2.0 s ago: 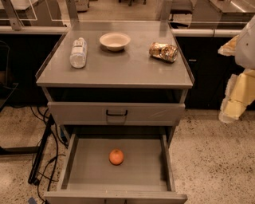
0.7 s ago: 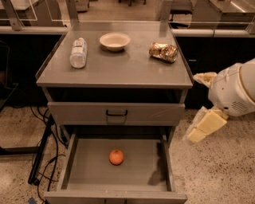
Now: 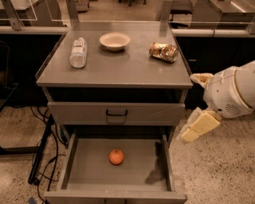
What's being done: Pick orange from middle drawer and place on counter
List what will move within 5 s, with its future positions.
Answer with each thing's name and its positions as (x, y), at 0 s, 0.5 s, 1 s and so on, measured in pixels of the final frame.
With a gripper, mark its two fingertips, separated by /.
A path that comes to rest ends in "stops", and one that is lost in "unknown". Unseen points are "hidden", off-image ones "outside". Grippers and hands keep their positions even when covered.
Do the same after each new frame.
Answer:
robot gripper: (190, 76)/(179, 140) (172, 88)/(159, 147) (159, 101)/(145, 154) (155, 113)/(140, 161) (153, 124)/(137, 168) (145, 129)/(131, 171) (137, 136)/(123, 175) (131, 142)/(116, 178) (130, 141)/(116, 176) (128, 141)/(114, 174) (124, 141)/(110, 174)

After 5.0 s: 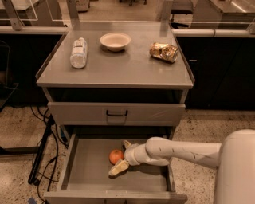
orange: (116, 157) (116, 157) (115, 158) (114, 159) (114, 158) (116, 156) (119, 148) (127, 142) (131, 137) (133, 131) (135, 129)
robot gripper: (124, 141)/(110, 174) (122, 143)/(107, 175) (119, 147)/(107, 170) (116, 150)/(108, 165) (116, 150)/(108, 165) (116, 147)/(109, 162) (119, 139)/(112, 155) (126, 133)/(119, 149) (129, 127)/(123, 145) (131, 121)/(125, 140) (132, 118)/(126, 138)

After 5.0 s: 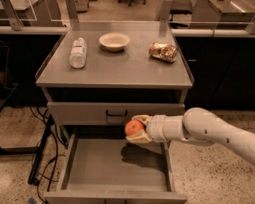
orange: (135, 129) (137, 118) (139, 107) (139, 95) (132, 83) (126, 71) (114, 59) (110, 60) (110, 64) stops
robot gripper: (132, 118)/(126, 138) (134, 106)/(128, 128) (136, 93)/(129, 118) (135, 81)/(128, 107) (129, 70)/(123, 94) (123, 59)/(117, 81) (111, 47)/(106, 68) (107, 50)/(103, 69) (108, 53)/(103, 73) stops

